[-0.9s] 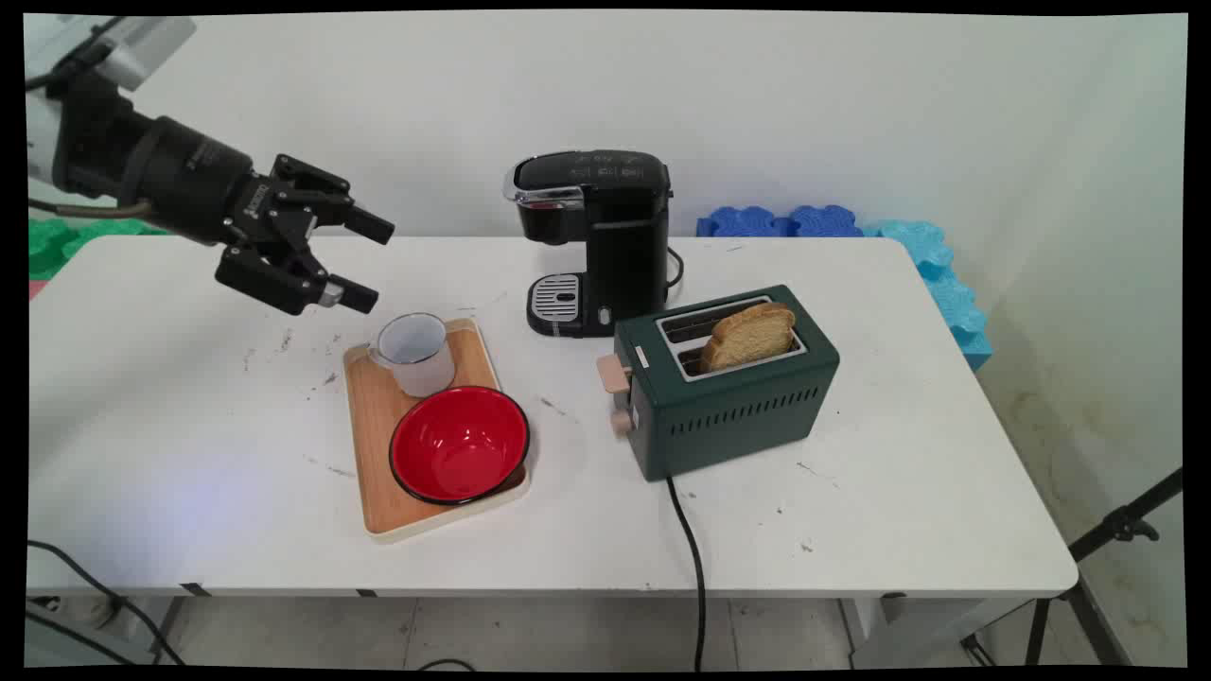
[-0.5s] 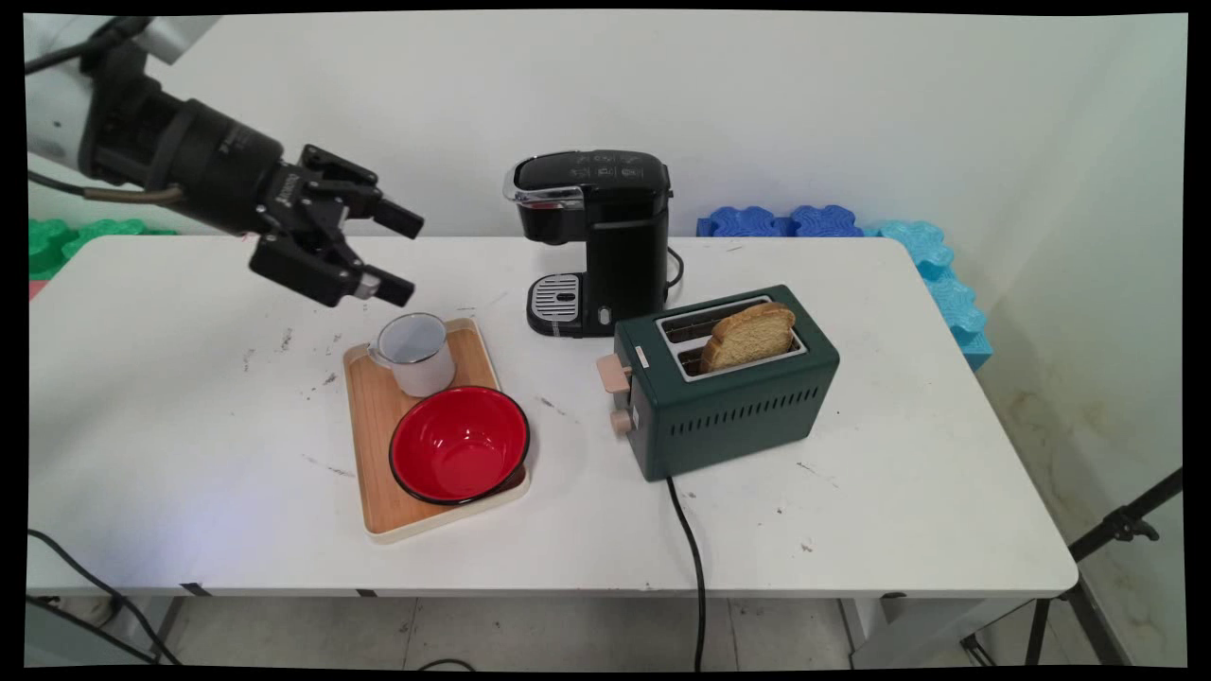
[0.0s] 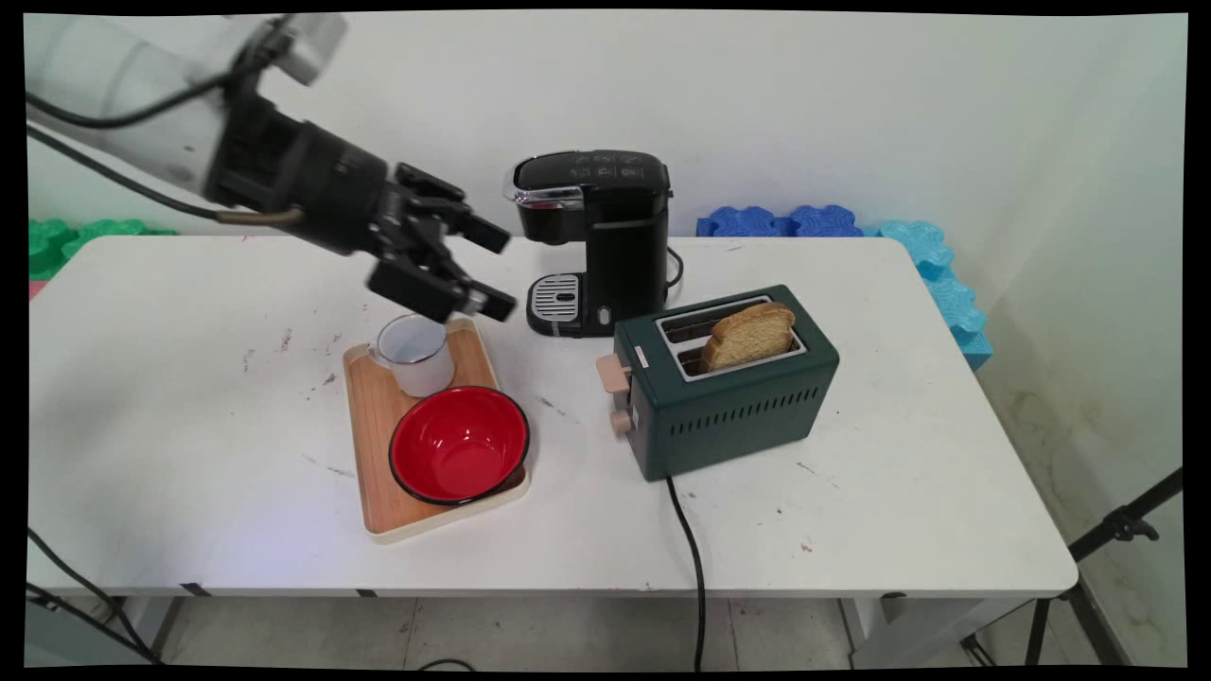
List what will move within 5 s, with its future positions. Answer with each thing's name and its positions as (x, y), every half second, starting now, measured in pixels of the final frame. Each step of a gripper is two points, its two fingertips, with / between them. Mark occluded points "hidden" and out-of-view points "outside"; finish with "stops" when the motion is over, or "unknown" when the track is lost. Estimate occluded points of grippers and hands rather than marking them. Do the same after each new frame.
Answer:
peach toaster lever: (613, 373) (613, 373) (613, 373) (613, 373) (613, 373) (613, 375) (613, 376) (614, 381) (615, 388) (617, 396) (617, 401)
black robot gripper: (507, 242)/(511, 308) (567, 294)/(566, 324) (607, 331)/(600, 339) (611, 340)/(605, 348) (615, 348)/(609, 356) (620, 354)/(614, 361) (624, 359)/(619, 367) (628, 365)/(622, 373) (630, 372)/(624, 380) (632, 379)/(626, 386) (631, 384)/(625, 392)

